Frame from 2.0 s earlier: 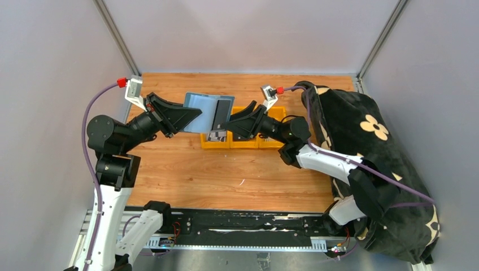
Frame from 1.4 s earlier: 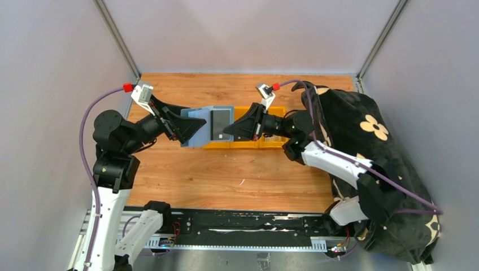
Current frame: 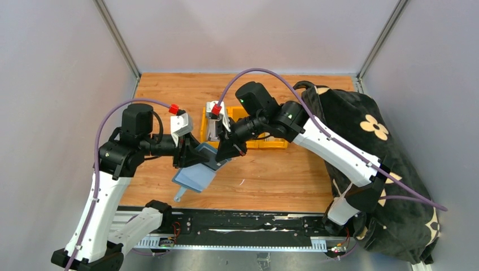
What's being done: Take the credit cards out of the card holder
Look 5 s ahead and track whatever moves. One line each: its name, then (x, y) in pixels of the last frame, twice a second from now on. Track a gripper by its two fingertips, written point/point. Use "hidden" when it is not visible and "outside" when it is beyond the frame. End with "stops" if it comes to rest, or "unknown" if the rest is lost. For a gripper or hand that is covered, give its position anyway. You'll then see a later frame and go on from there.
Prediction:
blue card holder: (201, 167) (202, 160) (208, 149) (212, 152) (218, 162) (220, 158) (220, 149) (223, 149) (228, 162) stops
black credit card with chip: (211, 156) (212, 148) (213, 135) (212, 138) (213, 150) (213, 149) (212, 140) (212, 144) (217, 162) stops
robot's left gripper: (209, 152)/(210, 158) (212, 150)/(212, 150) (210, 131)/(211, 132) (208, 128)/(212, 141) (214, 149)/(214, 153) (213, 154)/(214, 154) (211, 139)/(211, 139) (214, 141)/(216, 149) (216, 153)/(216, 156) stops
robot's right gripper: (216, 159)/(216, 158) (221, 156)/(222, 145) (219, 137)/(219, 129) (216, 137)/(216, 137) (214, 148)/(214, 148) (220, 160)/(220, 148) (221, 152)/(222, 148) (228, 153)/(228, 153) (234, 163)/(234, 163) (234, 163)/(234, 163) (232, 168)/(232, 167)

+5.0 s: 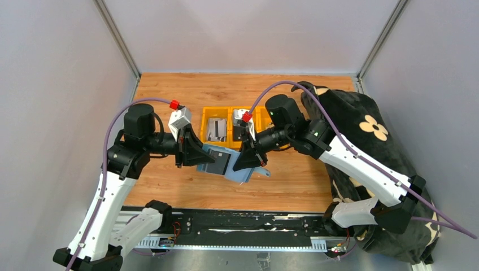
blue card holder: (226, 163) (228, 159) (225, 135) (226, 133) (223, 133) (222, 132) (222, 133) (225, 133) (220, 132) stops
black credit card with chip: (217, 162) (219, 159) (217, 138) stops
robot's left gripper: (216, 157)/(216, 159) (216, 155)/(216, 155) (214, 133)/(214, 134) (216, 133)/(216, 133) (214, 133)/(214, 134) (212, 129)/(213, 132) (217, 138)/(217, 141) stops
robot's right gripper: (232, 168)/(232, 167) (236, 152)/(236, 144) (236, 139)/(236, 132) (228, 140)/(228, 135) (225, 137)/(225, 137) (222, 136)/(222, 136) (221, 137)/(221, 137) (229, 137)/(229, 137) (231, 141)/(231, 140) (229, 138)/(228, 134) (240, 138)/(239, 131)

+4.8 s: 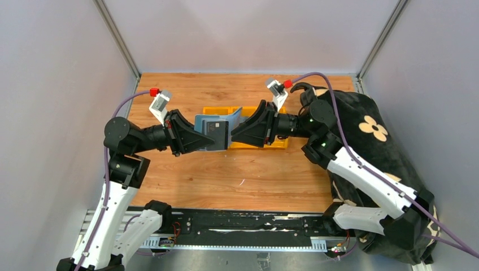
black credit card with chip: (216, 135) (216, 134) (216, 133) (213, 133) (213, 138) (218, 140) (219, 139) (219, 137) (229, 136) (243, 126) (247, 121)
robot's right gripper: (232, 137)/(231, 132) (231, 136)/(231, 128) (224, 133)/(224, 129) (220, 129)/(220, 128) (221, 135)/(221, 135) (225, 139)/(225, 139) (227, 141)/(226, 138) (221, 137)/(220, 136) (231, 137)/(231, 137) (258, 120)/(258, 120) (245, 121)/(245, 121)

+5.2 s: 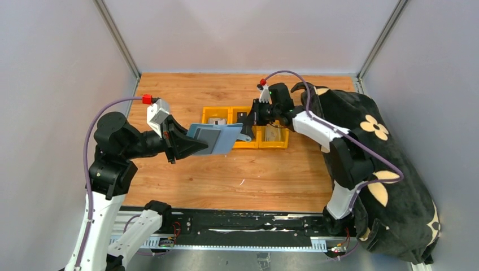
blue card holder: (214, 139) (214, 142) (215, 143) (216, 144) (215, 147) (218, 147) (220, 150) (223, 152) (225, 151) (224, 151) (220, 150)
robot's left gripper: (208, 141)/(208, 142) (208, 143)/(208, 145) (208, 145)/(209, 146) (210, 146)/(210, 148) (211, 148)/(211, 150) (209, 143)/(211, 150) (206, 152)/(207, 159) (205, 156)/(205, 159) (205, 156)/(205, 161) (204, 157)/(204, 159) (202, 147)/(204, 152)
robot's right gripper: (243, 123)/(243, 123) (240, 125)/(243, 125) (238, 103)/(250, 100) (233, 121)/(235, 111) (225, 143)/(224, 131) (221, 143)/(221, 142) stops

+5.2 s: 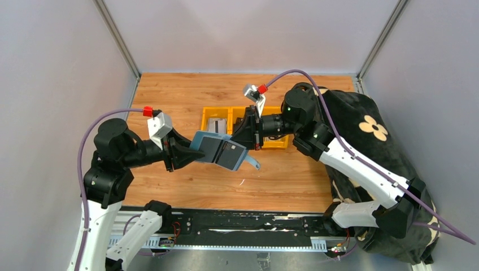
blue card holder: (219, 150) (219, 153) (216, 137) (216, 131) (216, 130) (215, 131) (214, 131) (213, 132) (213, 135) (210, 133) (207, 126)
plain dark credit card: (209, 148) (210, 151) (208, 137) (210, 132) (210, 132) (209, 132) (208, 132) (207, 133) (208, 136) (211, 135) (215, 133)
robot's left gripper: (204, 146)/(206, 152) (210, 153)/(210, 154) (206, 134)/(207, 135) (211, 133)/(212, 134) (214, 133)/(214, 134) (212, 133)/(212, 135) (214, 143)/(214, 144) (214, 143)/(214, 143) (213, 142)/(213, 143) (212, 143)/(212, 144) (212, 139)/(212, 140)
robot's right gripper: (223, 146)/(223, 145) (225, 150)/(224, 145) (254, 117)/(258, 108) (222, 139)/(223, 133) (220, 139)/(220, 134) (215, 135)/(215, 135) (216, 135)/(216, 135) (218, 136)/(217, 133) (213, 134)/(213, 134) (220, 139)/(220, 139) (222, 138)/(222, 136)

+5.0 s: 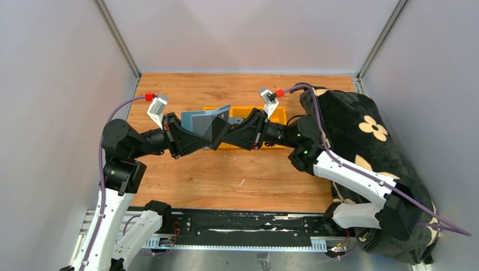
blue card holder: (207, 126) (207, 128) (209, 134) (210, 143) (211, 151) (210, 150) (208, 136) (204, 110) (206, 110) (211, 126) (214, 137)
plain dark credit card: (216, 133) (222, 131) (239, 122) (245, 115) (240, 120) (243, 127) (243, 129) (243, 129) (243, 129) hidden hidden
robot's left gripper: (212, 139)/(212, 140) (212, 140)/(212, 141) (211, 142)/(211, 143) (206, 154)/(206, 155) (206, 156)/(206, 158) (206, 157)/(206, 158) (207, 143)/(208, 144) (207, 120)/(207, 120) (209, 118)/(209, 119) (199, 126)/(212, 140) (205, 139)/(212, 160)
robot's right gripper: (222, 137)/(221, 135) (219, 133)/(219, 133) (250, 119)/(250, 119) (247, 111)/(247, 111) (239, 115)/(239, 115) (241, 121)/(244, 120) (238, 105)/(248, 101) (238, 127)/(237, 116) (230, 124)/(226, 116) (222, 120)/(222, 120) (227, 155)/(227, 155)

